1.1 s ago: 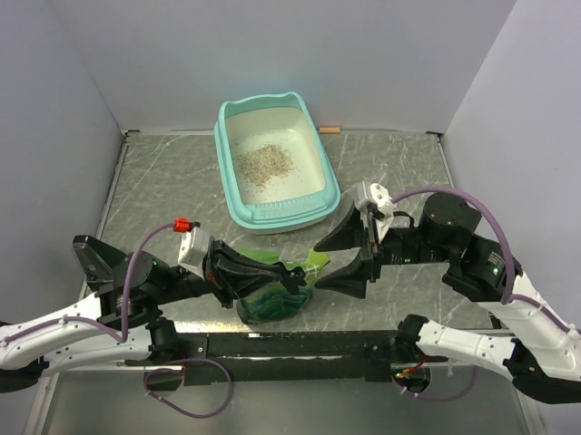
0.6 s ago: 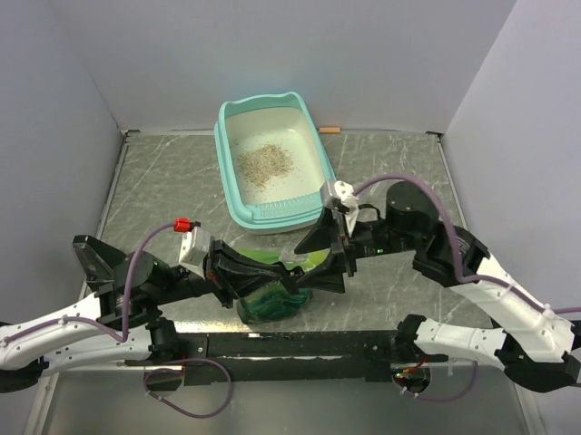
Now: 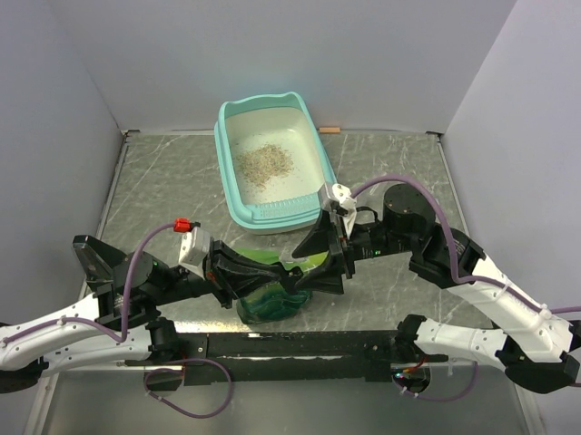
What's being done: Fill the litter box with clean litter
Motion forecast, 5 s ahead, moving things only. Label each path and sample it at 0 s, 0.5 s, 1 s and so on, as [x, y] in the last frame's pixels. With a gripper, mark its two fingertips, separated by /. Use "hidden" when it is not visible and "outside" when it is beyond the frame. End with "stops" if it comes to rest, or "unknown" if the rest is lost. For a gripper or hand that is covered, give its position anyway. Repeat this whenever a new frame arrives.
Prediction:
black bag clip: [290, 277] [286, 278] [288, 271] [306, 256] [315, 249] [314, 250] [307, 258] [298, 263] [293, 265] [294, 272] [297, 272]
robot's left gripper: [281, 273]/[281, 273] [282, 270]/[283, 272] [275, 259]/[278, 282] [264, 248]/[276, 266] [266, 263]/[276, 282] [266, 274]/[273, 289] [270, 280]/[270, 280] [269, 283]/[269, 283] stops
robot's right gripper: [294, 285]/[291, 255] [292, 276]/[291, 271] [292, 270]/[292, 269] [315, 248]/[316, 246] [324, 244]/[325, 242] [318, 247]/[319, 245] [309, 255]/[310, 252] [302, 262]/[301, 259] [295, 261]/[294, 258] [296, 270]/[295, 267] [301, 268]/[300, 264]

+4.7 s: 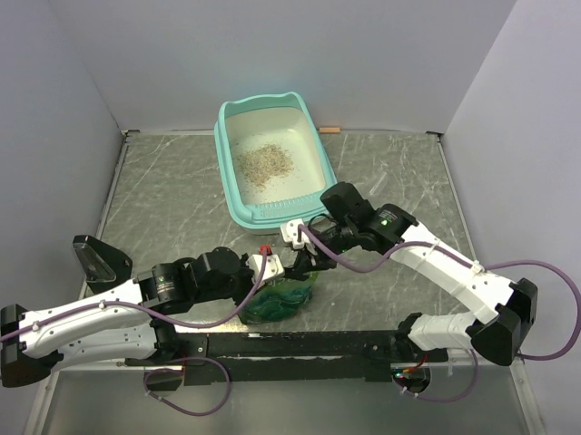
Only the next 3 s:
robot's left gripper: [266, 283]/[266, 283] [266, 283]/[266, 283] [264, 284]/[264, 284] [262, 286]/[262, 286] [262, 286]/[262, 286] [264, 276]/[266, 282] [248, 224]/[274, 252]
robot's right gripper: [296, 271]/[295, 268] [305, 268]/[304, 265] [303, 275]/[302, 272] [299, 285]/[297, 279] [299, 304]/[290, 271] [297, 262]/[308, 227] [316, 219]/[347, 203]

